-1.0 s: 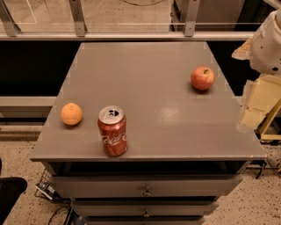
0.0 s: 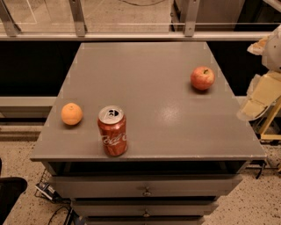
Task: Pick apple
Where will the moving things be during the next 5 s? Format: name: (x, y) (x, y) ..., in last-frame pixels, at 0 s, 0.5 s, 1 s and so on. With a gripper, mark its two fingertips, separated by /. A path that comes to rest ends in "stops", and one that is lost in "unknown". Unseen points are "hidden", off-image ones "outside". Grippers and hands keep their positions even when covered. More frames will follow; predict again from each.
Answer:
red apple: (202, 78) (202, 78) (202, 78) (202, 78) (202, 78) (202, 78) (202, 78) (202, 78) (200, 79) (198, 79) (199, 73)
robot gripper: (241, 116)/(249, 50) (229, 101)/(250, 45) (216, 86)/(251, 40) (208, 78)/(246, 40) (204, 78)/(241, 41) (197, 82)/(231, 51) (191, 87)/(222, 60) (189, 82)/(210, 64) (189, 80)/(204, 66) (187, 80)/(202, 66) (188, 74)/(202, 60)

